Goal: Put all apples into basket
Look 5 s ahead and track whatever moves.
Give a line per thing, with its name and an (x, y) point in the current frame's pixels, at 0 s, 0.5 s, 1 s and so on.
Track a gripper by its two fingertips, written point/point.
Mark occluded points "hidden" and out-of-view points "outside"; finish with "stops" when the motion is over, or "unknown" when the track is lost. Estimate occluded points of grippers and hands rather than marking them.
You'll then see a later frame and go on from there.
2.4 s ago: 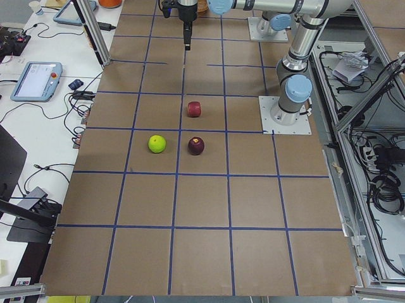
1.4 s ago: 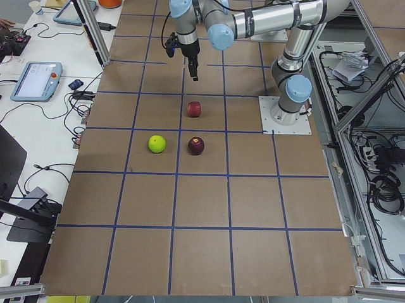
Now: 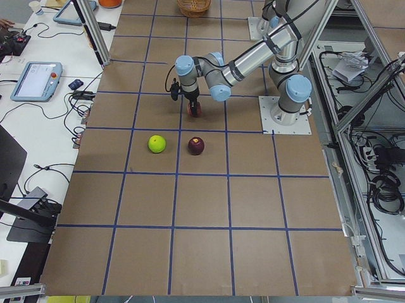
red apple: (194, 109) (190, 92) (185, 74) (183, 66) (182, 63) (181, 59) (180, 59) (180, 59) (180, 59) (180, 59) hidden
robot's left gripper: (196, 115)/(195, 102) (194, 115)/(193, 104) (187, 87)/(186, 77) (184, 63)/(182, 53) (182, 65)/(182, 55) (176, 66)/(176, 54) (176, 88)/(176, 76) (186, 124)/(186, 109) (198, 149)/(198, 133) (196, 152)/(196, 135) (198, 152)/(198, 136)
robot's right gripper: outside outside outside outside outside outside (183, 6)/outside (175, 39)/(178, 31) (181, 60)/(183, 51) (182, 65)/(184, 56) (179, 54)/(180, 47)

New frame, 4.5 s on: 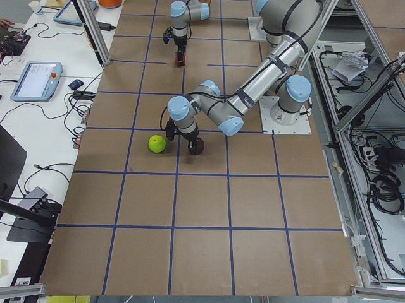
dark red apple: (196, 146) (194, 143) (192, 141) (190, 134) (184, 97) (179, 64) stops
robot's left gripper: (196, 152)/(196, 135) (198, 152)/(198, 136) (198, 152)/(198, 137) (191, 139)/(191, 126) (179, 93)/(178, 82) (182, 68)/(181, 58) (182, 67)/(180, 55) (173, 72)/(172, 59) (167, 103)/(168, 88) (160, 131)/(164, 116) (150, 142)/(156, 127)
robot's right gripper: (182, 65)/(184, 56) (179, 56)/(181, 49) (179, 20)/(181, 14) outside outside outside outside outside (181, 20)/(181, 14) (177, 45)/(179, 37) (178, 61)/(181, 52)

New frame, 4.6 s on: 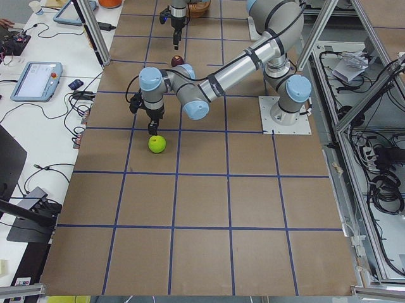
dark red apple: (178, 62) (178, 63) (178, 64) (177, 47) (176, 24) hidden hidden hidden hidden hidden hidden
green apple: (157, 144) (157, 144) (157, 144) (158, 129) (160, 108) (167, 89) (176, 72) (181, 61) stops
robot's left gripper: (156, 134)/(161, 119) (151, 144)/(156, 129) (155, 150)/(159, 134) (155, 150)/(159, 135) (159, 125)/(160, 111) (170, 81)/(169, 69) (181, 67)/(179, 56) (182, 66)/(178, 55) (174, 60)/(172, 47) (181, 52)/(181, 39) (189, 49)/(189, 37)
robot's right gripper: (177, 50)/(180, 42) (178, 63)/(181, 54) (177, 69)/(179, 60) (176, 66)/(178, 58) (173, 34)/(175, 27) (182, 6)/(182, 0) (192, 1)/outside (195, 3)/outside (194, 0)/outside (183, 12)/(182, 5) (175, 42)/(178, 34)

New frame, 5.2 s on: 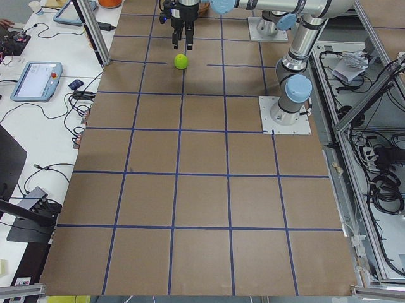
green apple: (181, 61) (181, 61) (181, 61) (180, 61) hidden hidden hidden (201, 3) stops
robot's right gripper: (177, 51)/(181, 43) (180, 63)/(184, 54) (181, 69)/(183, 61) (179, 59)/(181, 51) (178, 24)/(178, 16) (189, 8)/(187, 1) (198, 6)/(196, 0) (199, 5)/outside outside outside outside

